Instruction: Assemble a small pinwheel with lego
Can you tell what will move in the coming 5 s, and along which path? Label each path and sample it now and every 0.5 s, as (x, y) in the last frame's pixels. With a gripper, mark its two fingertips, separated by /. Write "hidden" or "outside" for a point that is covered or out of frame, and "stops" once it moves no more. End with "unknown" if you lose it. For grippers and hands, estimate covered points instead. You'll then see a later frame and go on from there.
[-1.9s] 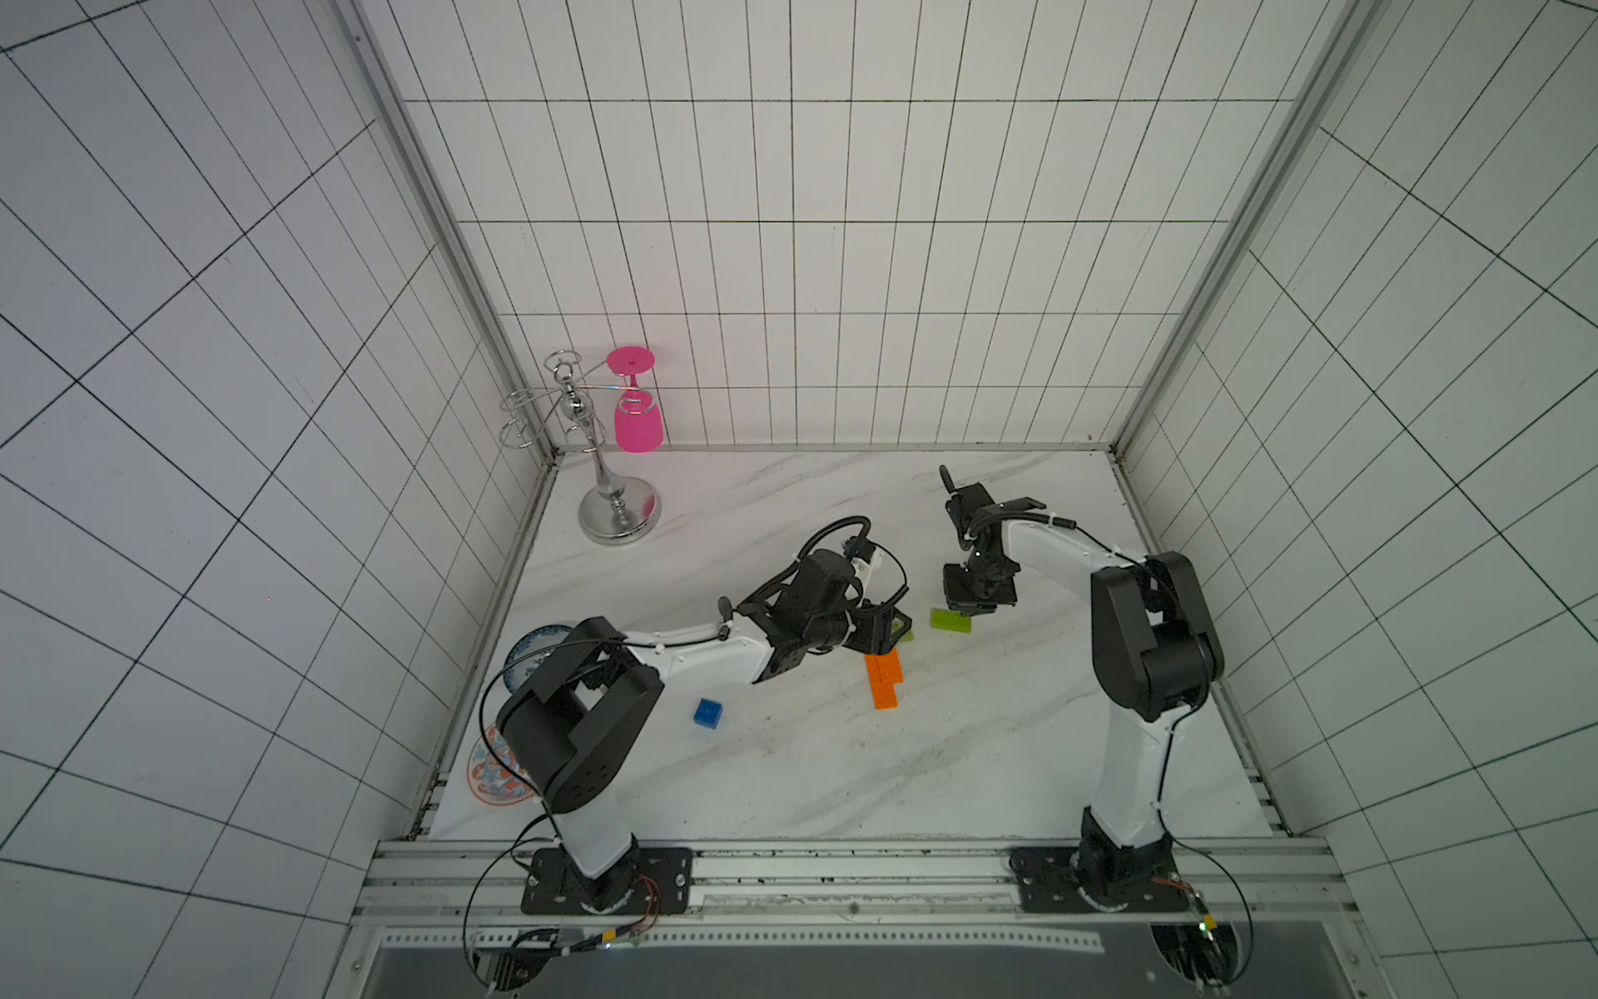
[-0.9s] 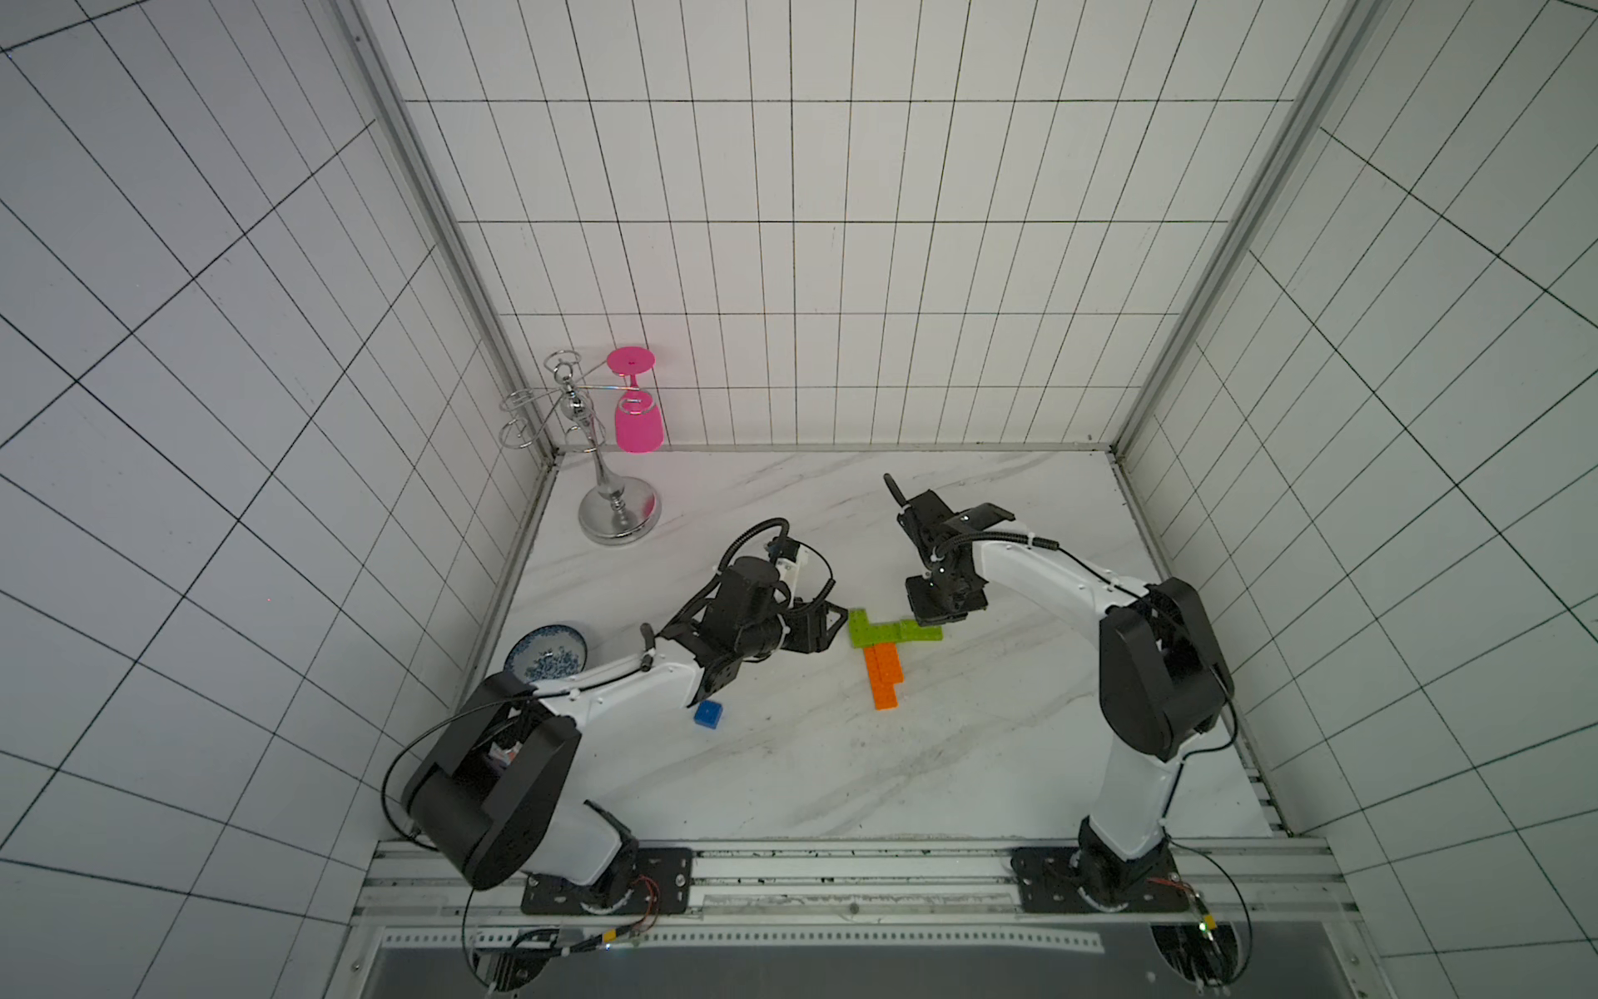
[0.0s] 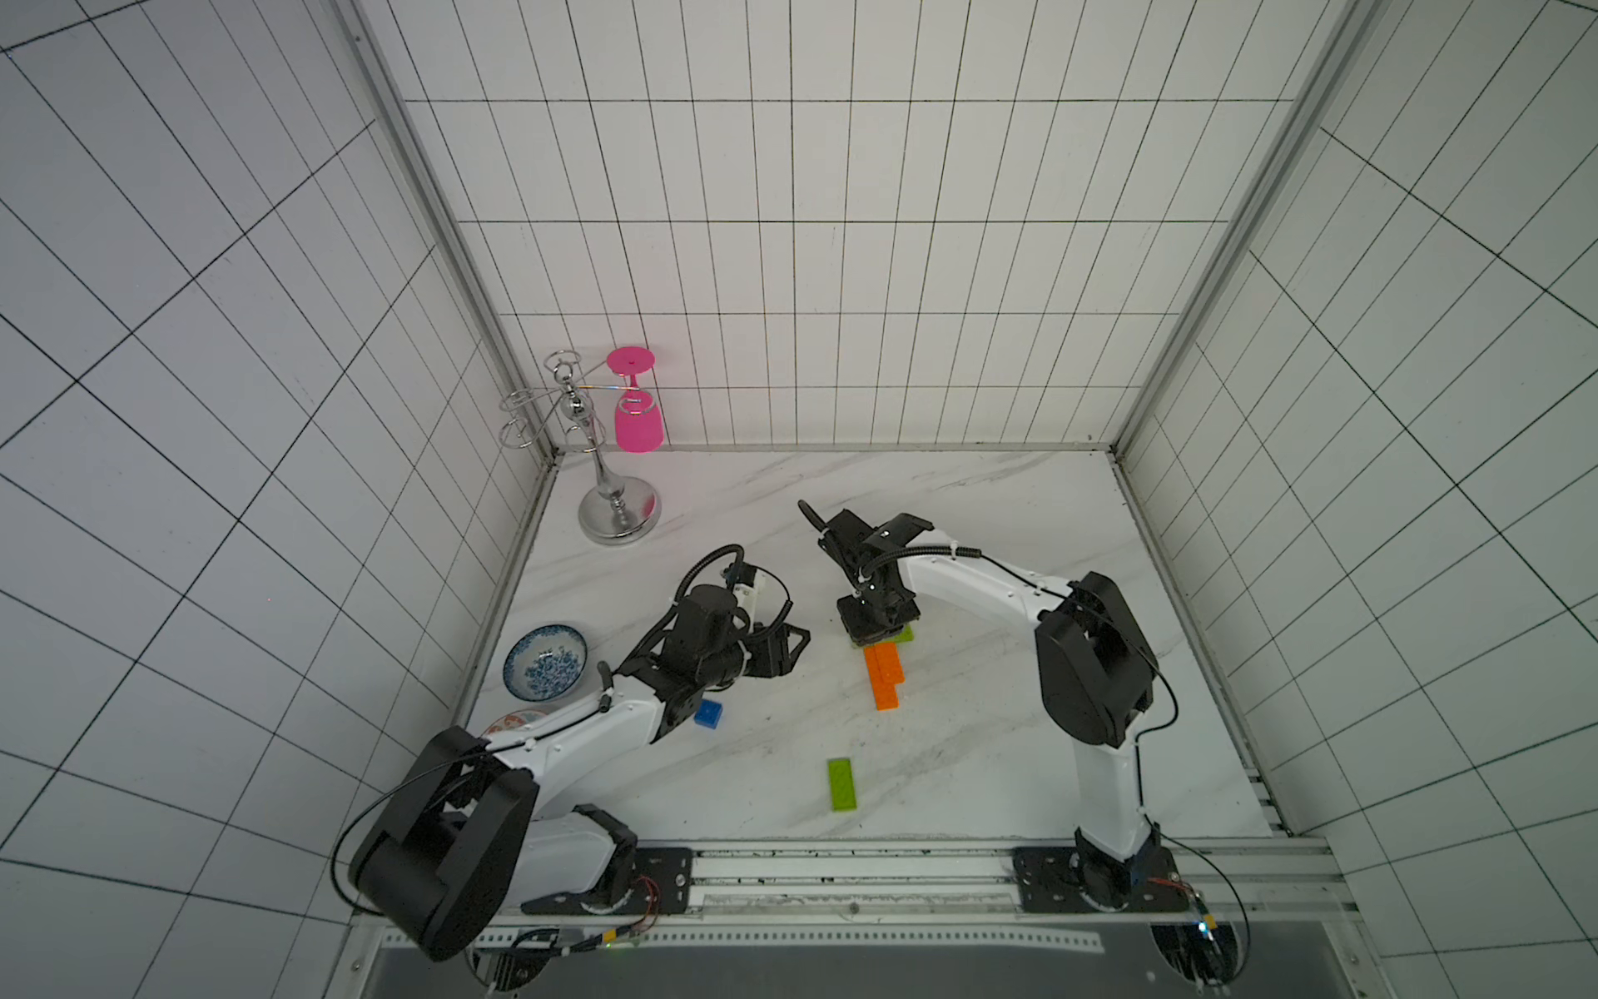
lime green lego brick: (842, 784) (842, 784) hidden hidden hidden (796, 582) (812, 577) (832, 573) (835, 574) (835, 574) (832, 621)
robot's left gripper: (777, 636)/(808, 637) (789, 714)/(826, 725) (820, 777)/(869, 794) (816, 787)/(857, 797) (817, 779)/(839, 784) (782, 629)/(797, 629) (823, 579)/(826, 584) (834, 586)/(835, 592) (837, 586)/(838, 592) (837, 588)/(838, 595) (717, 574)/(753, 569)
robot's right gripper: (866, 635)/(871, 633) (898, 653)/(911, 651) (950, 652)/(966, 654) (954, 662)/(970, 663) (953, 659)/(968, 659) (896, 633)/(918, 626) (865, 577)/(865, 569) (853, 580)/(847, 570) (844, 582)/(839, 576) (841, 582)/(838, 577) (829, 587)/(839, 581)

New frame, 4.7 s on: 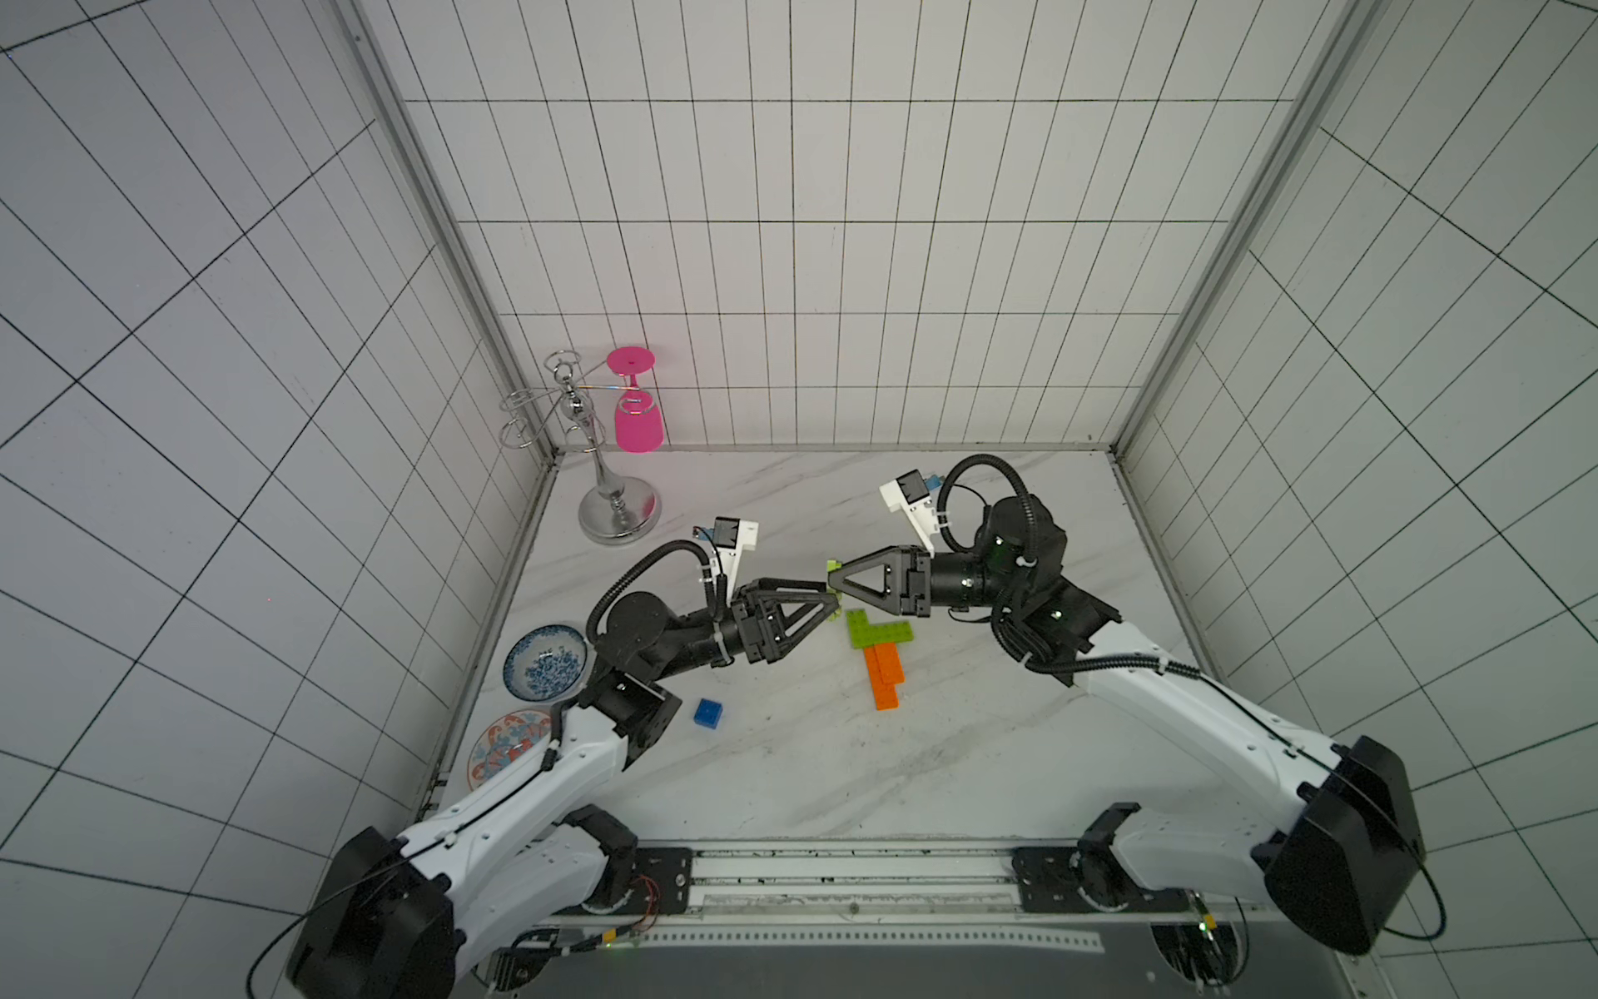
lime green lego brick: (834, 574) (831, 652) (825, 701) (816, 716) hidden (809, 697) stops
robot's left gripper: (827, 585)/(834, 598) (659, 597)/(705, 578) (628, 611)/(682, 589) (622, 610)/(677, 588) (624, 610)/(678, 588) (626, 610)/(680, 588) (633, 613)/(686, 593) (724, 689)/(767, 684) stops
robot's right gripper: (838, 583)/(838, 578) (813, 637)/(826, 629) (793, 705)/(804, 690) (788, 720)/(805, 694) (805, 738)/(827, 705) (818, 719)/(838, 695) (815, 704)/(835, 687) (812, 686)/(827, 679) stops

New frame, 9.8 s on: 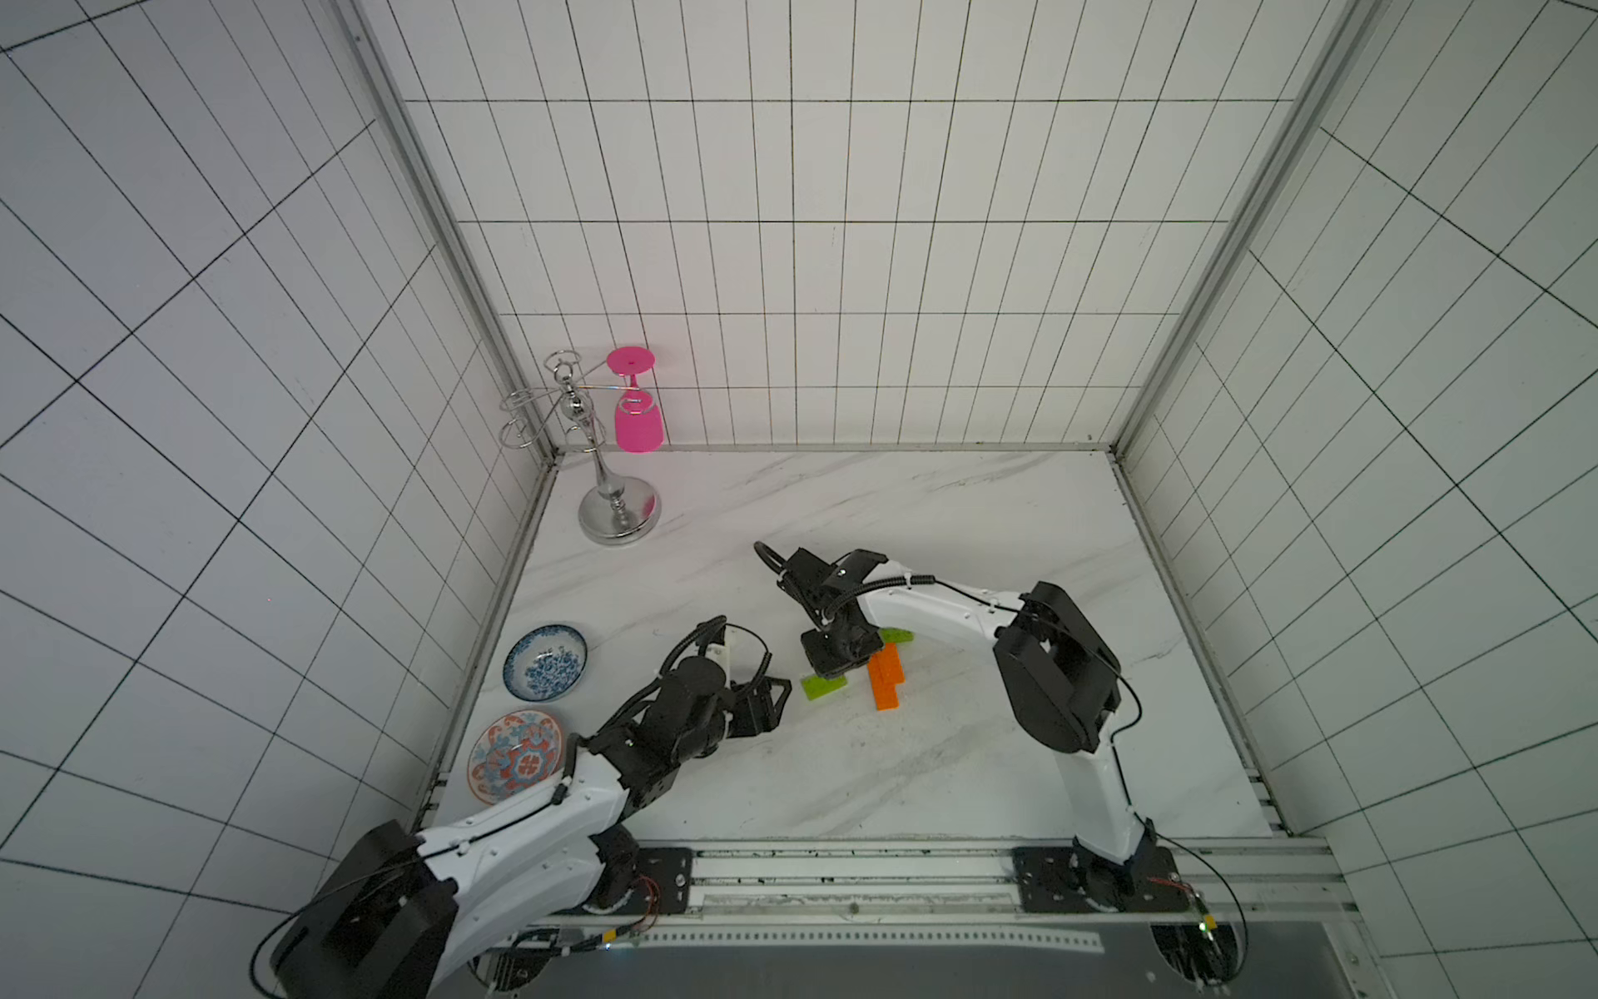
lime green lego brick: (824, 682) (824, 682) (824, 682) (825, 680) (832, 669) (844, 659) stops
robot's left gripper: (750, 691)/(789, 686) (750, 690)/(789, 685) (750, 690)/(788, 685) (749, 691)/(788, 686) (756, 695)/(794, 691) (780, 686)/(818, 686) stops
robot's right gripper: (827, 668)/(835, 664) (827, 669)/(836, 665) (829, 670)/(835, 668) (830, 669)/(835, 667) (836, 657)/(841, 656) (856, 651)/(862, 649) stops

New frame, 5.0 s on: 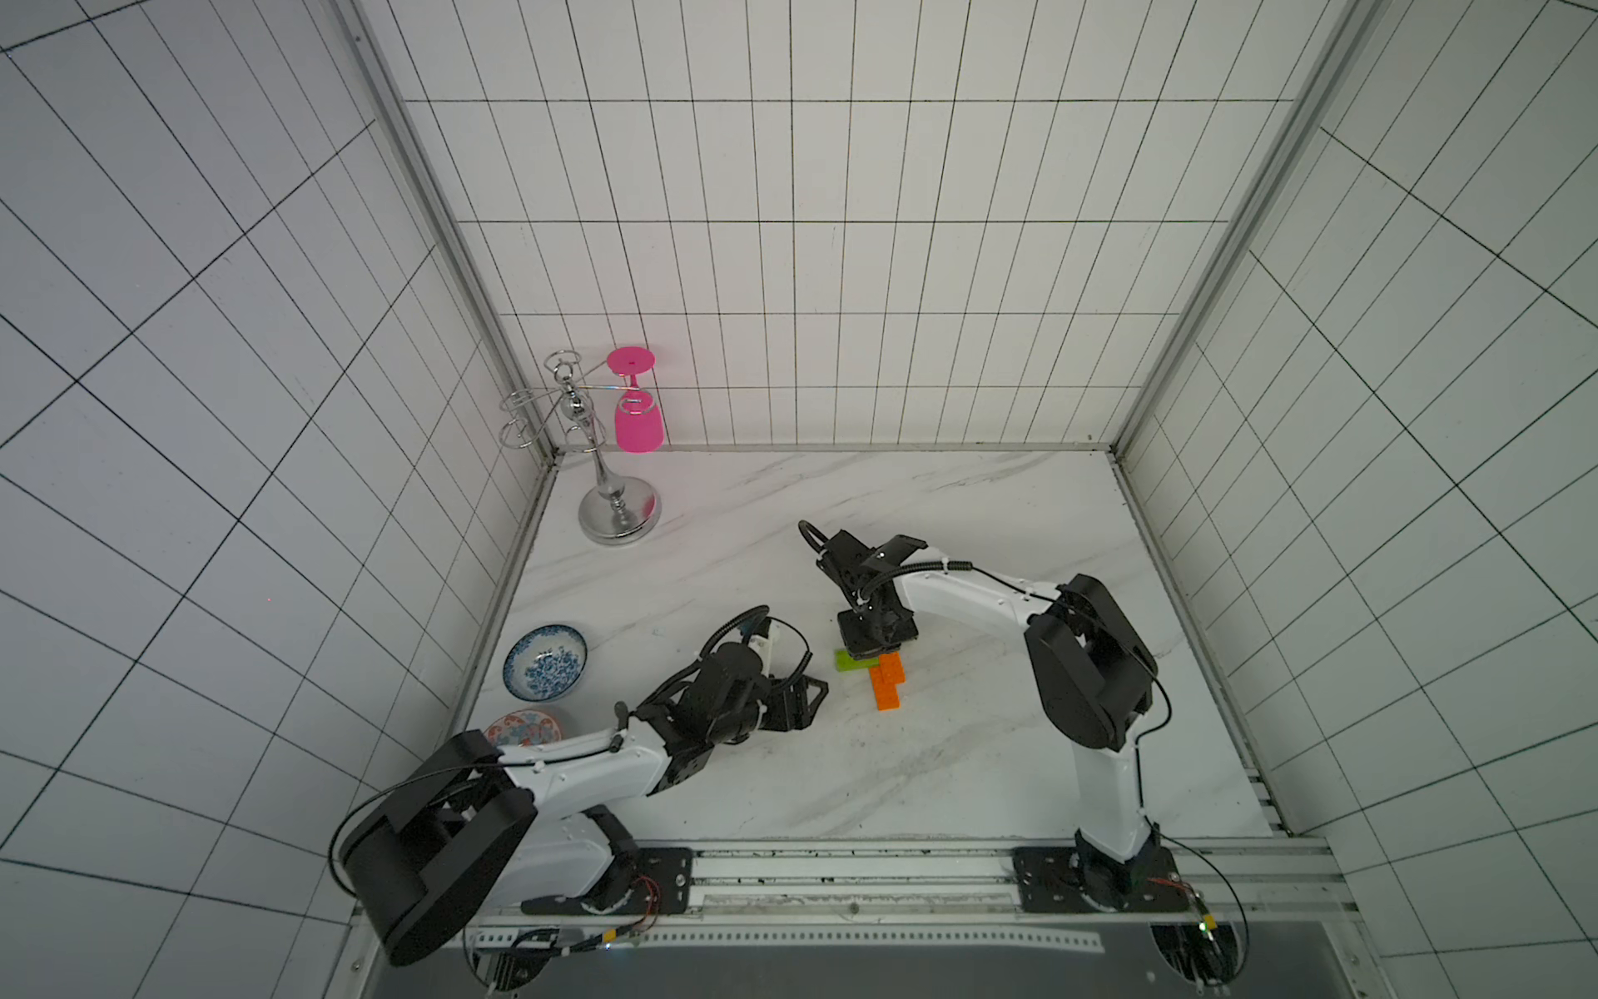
robot's left gripper: (788, 687)/(826, 688) (786, 674)/(824, 676) (783, 676)/(822, 678) (786, 682)/(824, 683) (807, 671)/(837, 672) (807, 670)/(838, 670) (808, 668)/(838, 669) (808, 667)/(838, 668) (852, 664)/(873, 669) (877, 650)/(880, 651) (879, 642)/(880, 642)
robot's right gripper: (867, 650)/(872, 649) (866, 649)/(877, 647) (873, 651)/(877, 650) (873, 654)/(876, 653) (874, 653)/(877, 652) (872, 653)/(879, 652) (874, 656)/(886, 654) (867, 640)/(881, 637) (912, 661)/(925, 662) stops

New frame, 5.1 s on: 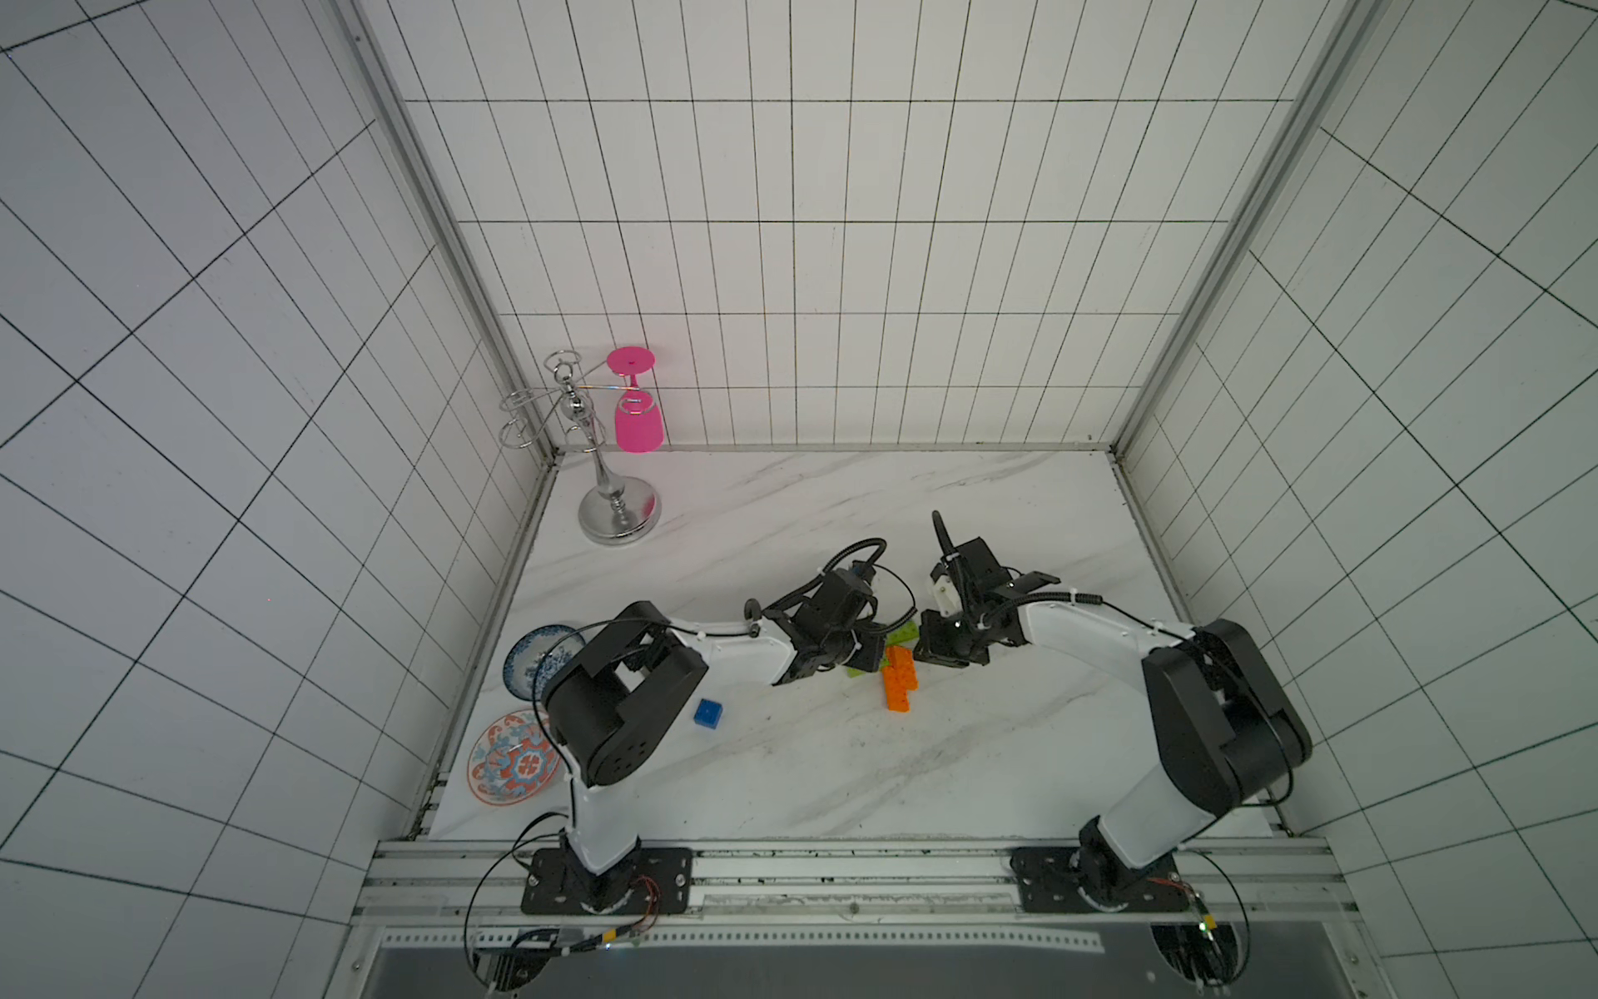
robot's right gripper: (911, 653)/(918, 654) (906, 656)/(914, 658) (902, 660)/(909, 661) (893, 655)/(902, 656) (894, 656)/(904, 656) (893, 646)/(901, 646) (886, 645)/(892, 645) (883, 650)/(888, 650) stops

